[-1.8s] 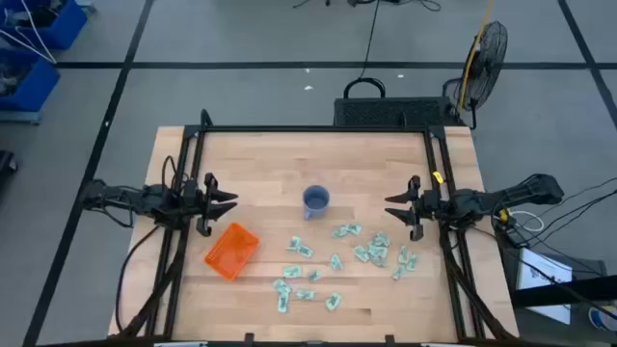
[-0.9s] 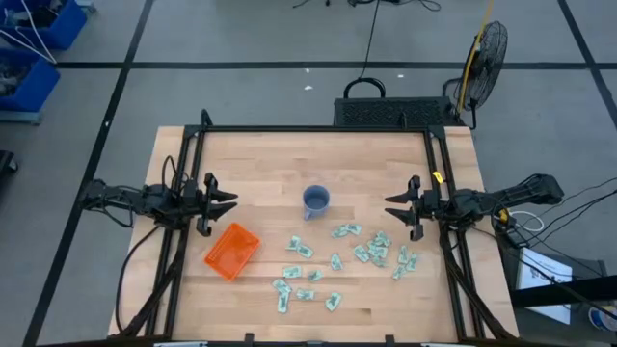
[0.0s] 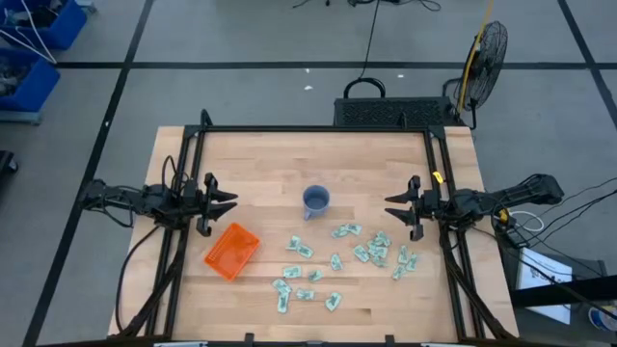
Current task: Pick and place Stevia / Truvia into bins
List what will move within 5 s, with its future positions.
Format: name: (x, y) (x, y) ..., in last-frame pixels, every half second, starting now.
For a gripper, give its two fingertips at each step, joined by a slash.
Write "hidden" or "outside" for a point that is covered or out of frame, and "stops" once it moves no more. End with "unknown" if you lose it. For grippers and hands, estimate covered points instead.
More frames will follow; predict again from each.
robot's left gripper: (237, 197)/(236, 204) (237, 197)/(236, 204) (237, 197)/(236, 204) (237, 197)/(236, 204) (237, 197)/(236, 204) (237, 195)/(237, 203) (234, 184)/(235, 193) (277, 198)/(278, 206) (290, 198)/(291, 207) (290, 197)/(291, 205) (290, 192)/(292, 200)

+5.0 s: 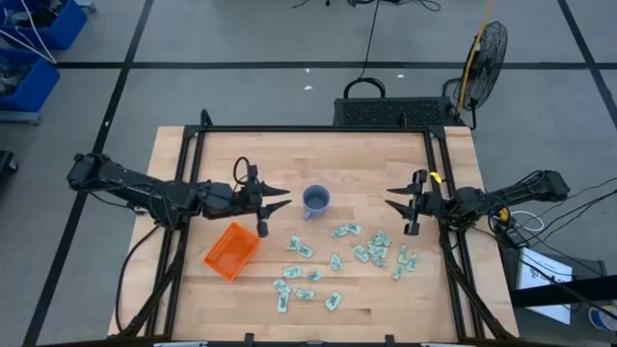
robot's left gripper: (290, 192)/(292, 200) (291, 189)/(293, 198) (291, 188)/(293, 196) (297, 185)/(299, 192) (302, 186)/(304, 193) (302, 187)/(303, 195) (298, 185)/(301, 191) (300, 189)/(302, 196) (296, 238)/(296, 246) (294, 240)/(294, 247) (293, 246)/(293, 249)

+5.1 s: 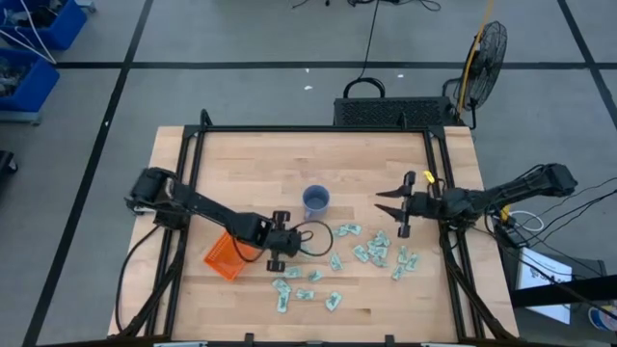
green sweetener packet: (305, 252) (305, 252) (305, 252) (305, 252) (305, 252) (301, 253) (297, 254) (258, 247) (243, 242) stops
robot's left gripper: (292, 244)/(292, 244) (262, 236)/(262, 236) (234, 243)/(234, 244) (241, 248)/(243, 252) (245, 236)/(248, 243) (259, 226)/(261, 235) (262, 222)/(264, 231) (252, 202)/(255, 211) (237, 176)/(242, 185) (240, 182)/(244, 191) (257, 223)/(259, 232)
robot's right gripper: (374, 204)/(375, 195) (326, 226)/(327, 218) (308, 241)/(309, 233) (303, 247)/(303, 239) (303, 247)/(304, 239) (304, 250)/(304, 243) (299, 251)/(299, 250) (259, 246)/(259, 246) (240, 236)/(240, 236) (240, 241)/(241, 234) (275, 242)/(273, 233)

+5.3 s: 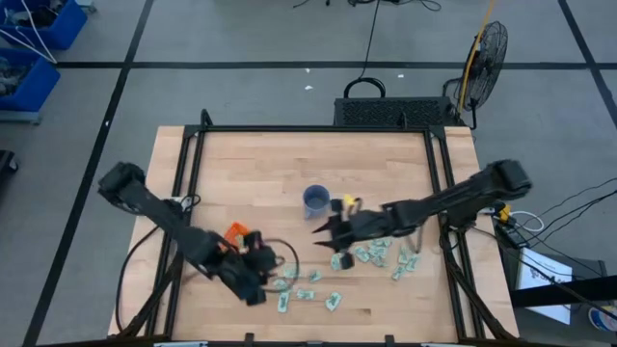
green sweetener packet: (281, 286) hidden hidden hidden hidden hidden hidden hidden (232, 260) (232, 260) hidden
robot's left gripper: (277, 265)/(278, 275) (281, 284)/(282, 293) (281, 280)/(281, 287) (279, 278)/(279, 279) (239, 251)/(240, 252) (227, 257)/(229, 261) (253, 260)/(256, 266) (286, 283)/(288, 290) (281, 291)/(281, 297) (281, 296)/(281, 296) (235, 255)/(235, 255)
robot's right gripper: (315, 241)/(314, 233) (340, 219)/(340, 209) stops

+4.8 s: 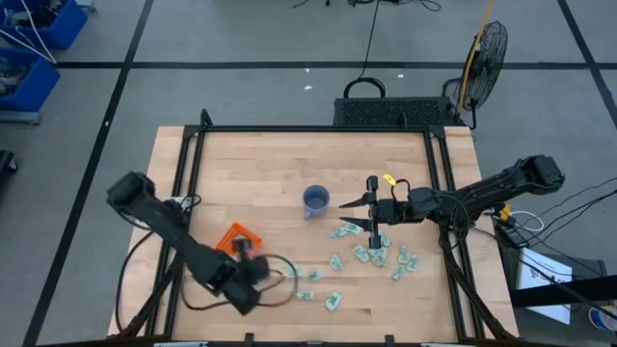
robot's left gripper: (261, 273)/(261, 273) (227, 252)/(227, 253) (228, 243)/(229, 246) (232, 237)/(235, 242) (274, 242)/(277, 247) (293, 266)/(295, 271) (291, 270)/(291, 271) (255, 244)/(255, 244) (235, 241)/(235, 242) (237, 237)/(241, 242) (256, 236)/(260, 242)

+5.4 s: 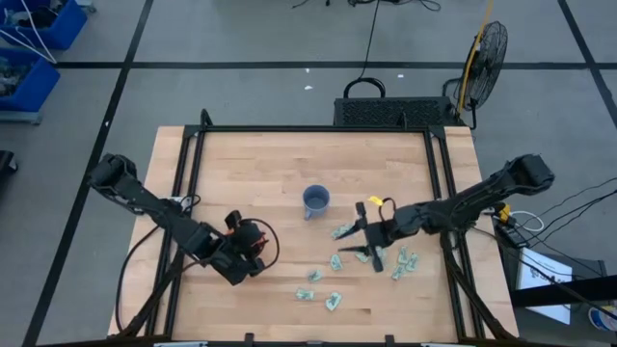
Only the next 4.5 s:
green sweetener packet: (314, 276) (314, 276) (313, 274) (289, 261) (262, 251) (242, 248) (240, 249) (239, 250) hidden hidden
robot's left gripper: (267, 234)/(270, 240) (270, 221)/(273, 227) (270, 223)/(273, 229) (272, 222)/(275, 228) (263, 194)/(266, 201) (260, 190)/(264, 197) (259, 196)/(262, 202) (270, 218)/(273, 225) (284, 231)/(286, 238) (285, 232)/(288, 239)
robot's right gripper: (337, 250)/(335, 240) (309, 285)/(306, 277) (312, 276)/(311, 269) (292, 269)/(292, 269) (256, 254)/(256, 254) (247, 244)/(246, 237) (258, 257)/(256, 248) (312, 288)/(310, 279) (311, 300)/(307, 289) (305, 289)/(303, 284)

